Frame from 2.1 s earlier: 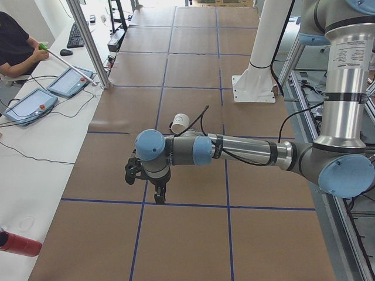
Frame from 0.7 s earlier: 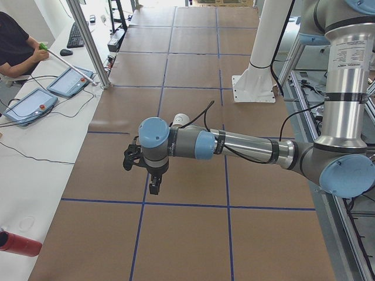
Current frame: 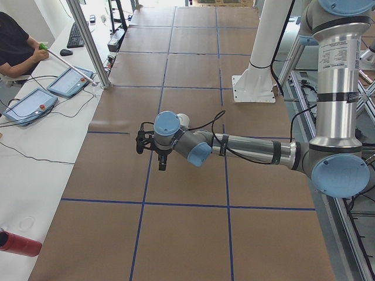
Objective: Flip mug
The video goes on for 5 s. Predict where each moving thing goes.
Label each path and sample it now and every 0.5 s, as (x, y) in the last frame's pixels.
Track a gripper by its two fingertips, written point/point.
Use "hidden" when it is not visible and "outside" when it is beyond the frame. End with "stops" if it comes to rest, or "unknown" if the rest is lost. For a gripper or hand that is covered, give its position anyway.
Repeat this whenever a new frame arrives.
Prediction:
robot's left gripper: (161, 167)/(162, 148) (166, 162)/(165, 144) (168, 153)/(164, 136) (168, 132)/(164, 117) (166, 129)/(166, 113) (170, 130)/(172, 114) (175, 132)/(177, 116) (175, 129)/(177, 114) (177, 127)/(178, 112) (178, 123)/(179, 111) (179, 118)/(179, 113)

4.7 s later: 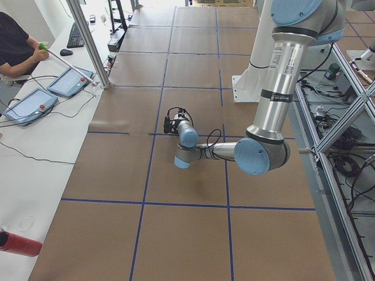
white mug with black handle: (180, 119) (181, 117) (180, 111) (175, 97) (171, 83) (171, 79) (173, 77) (176, 79) (179, 81) stops
robot's left gripper: (178, 122)/(180, 110) (180, 115)/(180, 114) (181, 108)/(181, 107) (178, 96)/(177, 95) (166, 83)/(166, 82) (164, 74)/(164, 73) (172, 71)/(172, 71) (177, 76)/(177, 75) (177, 78)/(177, 77) (177, 80)/(177, 80) (178, 82)/(177, 79)

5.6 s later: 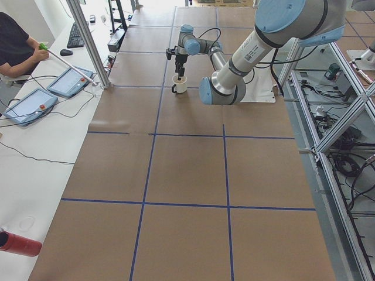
robot's left gripper: (178, 79)/(176, 71) (174, 78)/(172, 69) (158, 86)/(159, 76) (130, 118)/(137, 106) (146, 185)/(154, 166) (170, 210)/(175, 188) (167, 204)/(174, 183) (164, 197)/(171, 176) stops

